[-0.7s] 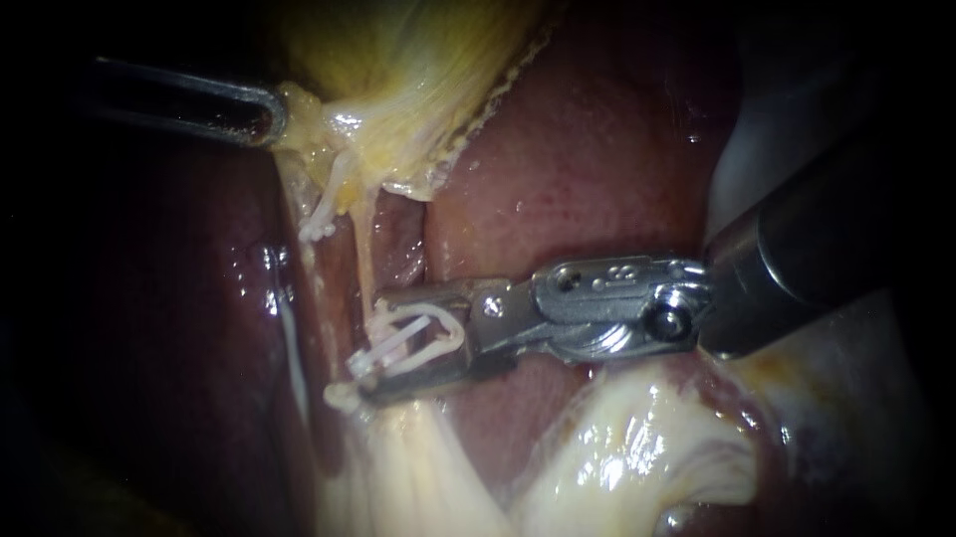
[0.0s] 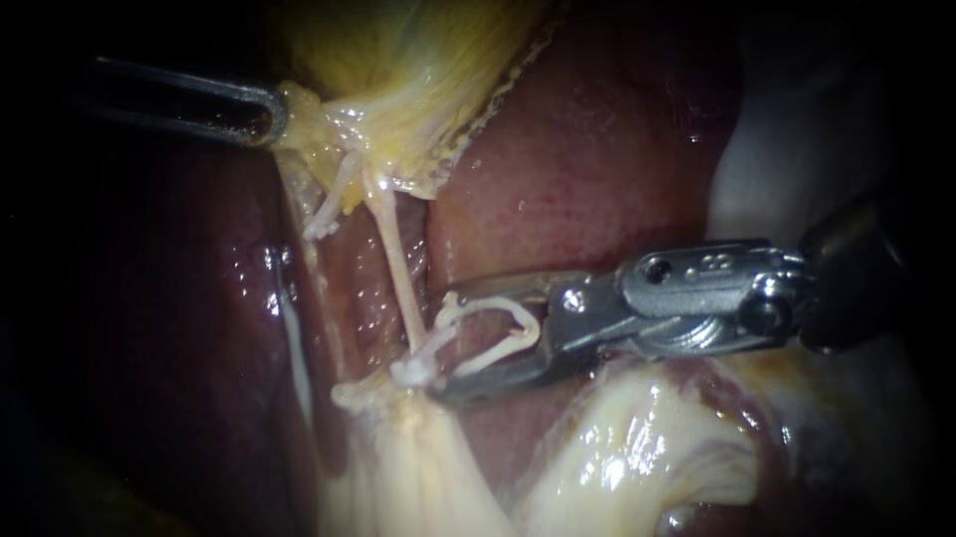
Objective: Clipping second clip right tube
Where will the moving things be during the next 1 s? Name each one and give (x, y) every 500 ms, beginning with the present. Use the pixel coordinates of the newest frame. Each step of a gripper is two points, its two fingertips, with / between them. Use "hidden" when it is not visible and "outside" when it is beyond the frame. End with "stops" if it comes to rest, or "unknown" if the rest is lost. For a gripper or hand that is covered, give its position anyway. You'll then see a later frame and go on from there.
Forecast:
open white surgical clip: (487, 333) (459, 322) (420, 325)
right gripper: (433, 295)/(432, 394) (412, 294)/(398, 378) (369, 304)/(353, 373)

